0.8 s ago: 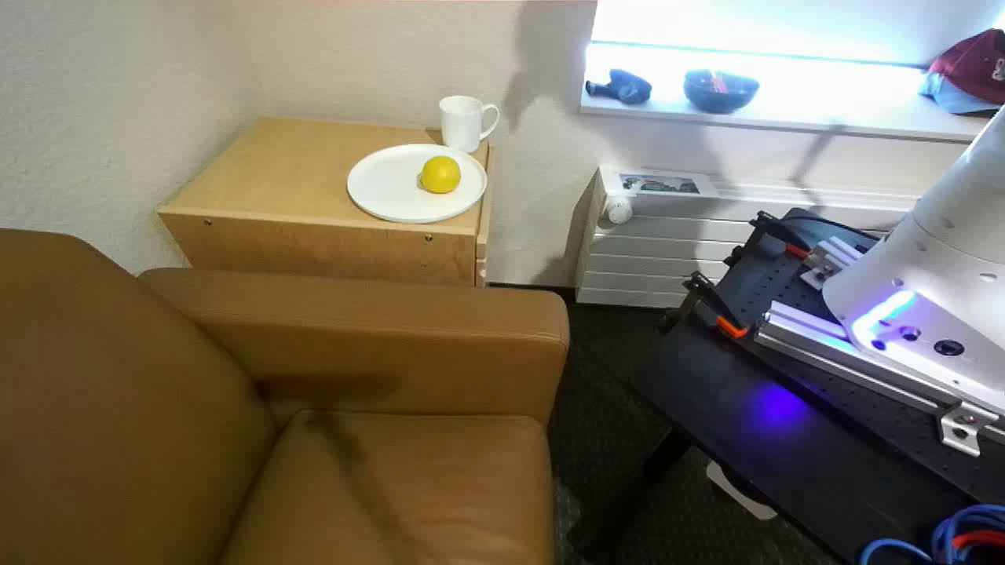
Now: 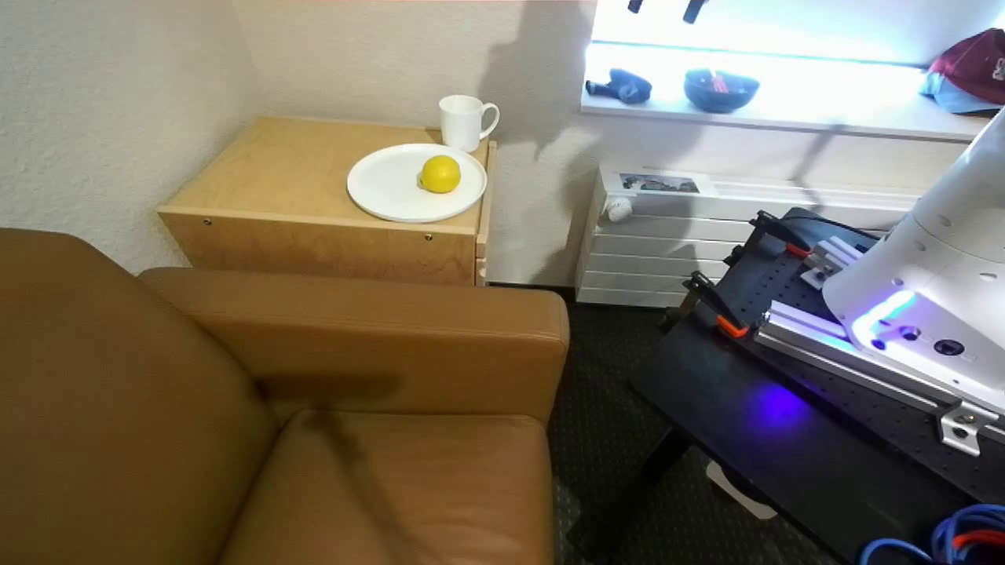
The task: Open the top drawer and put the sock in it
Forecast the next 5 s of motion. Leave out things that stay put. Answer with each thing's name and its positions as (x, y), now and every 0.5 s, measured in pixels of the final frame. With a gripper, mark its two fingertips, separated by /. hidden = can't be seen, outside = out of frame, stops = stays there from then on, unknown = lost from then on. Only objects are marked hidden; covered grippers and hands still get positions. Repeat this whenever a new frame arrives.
gripper: (684, 20)/(635, 12) (656, 93)/(608, 81) (644, 98)/(596, 85) (597, 142)/(553, 128) (589, 155)/(546, 142) (577, 161)/(536, 144) (548, 180)/(511, 161) (535, 178)/(499, 159) (537, 189)/(500, 172) (523, 202)/(488, 185) (523, 199)/(488, 182)

